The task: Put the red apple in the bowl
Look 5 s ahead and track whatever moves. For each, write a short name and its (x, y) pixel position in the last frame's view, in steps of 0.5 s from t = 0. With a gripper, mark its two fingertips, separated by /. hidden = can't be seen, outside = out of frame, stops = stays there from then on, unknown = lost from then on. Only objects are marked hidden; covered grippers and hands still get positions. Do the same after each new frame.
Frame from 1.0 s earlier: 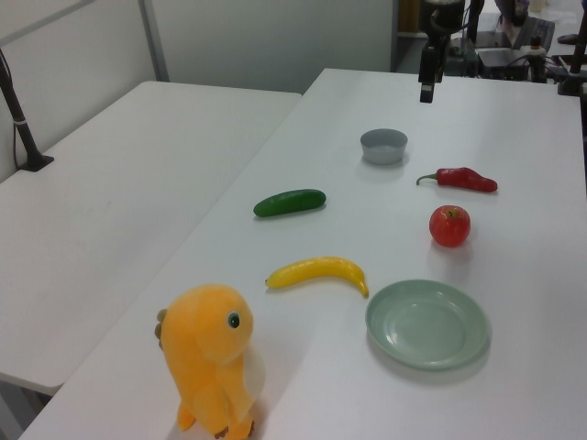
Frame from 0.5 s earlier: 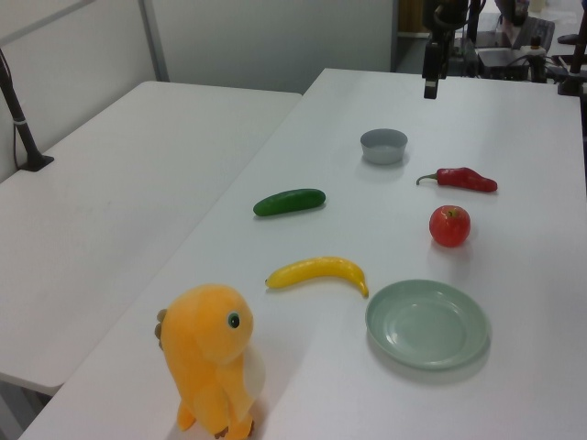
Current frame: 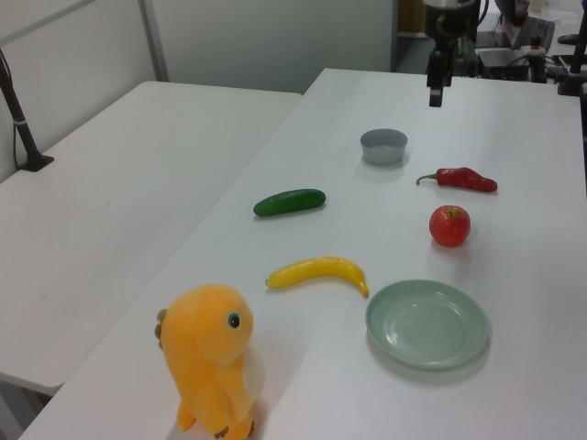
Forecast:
red apple: (449, 225) (449, 225) (449, 225) (449, 225) (449, 225) (449, 223) (428, 190) (412, 142) (395, 115) (384, 124) (384, 137)
gripper: (445, 87)/(435, 105) (461, 128)/(453, 149) (469, 171)/(467, 194) (460, 197)/(459, 222) (457, 200)/(456, 225) (455, 208)/(456, 229) (437, 179)/(435, 198) (429, 124)/(420, 140) (407, 104)/(395, 117) (403, 105)/(387, 121) (401, 104)/(384, 121)

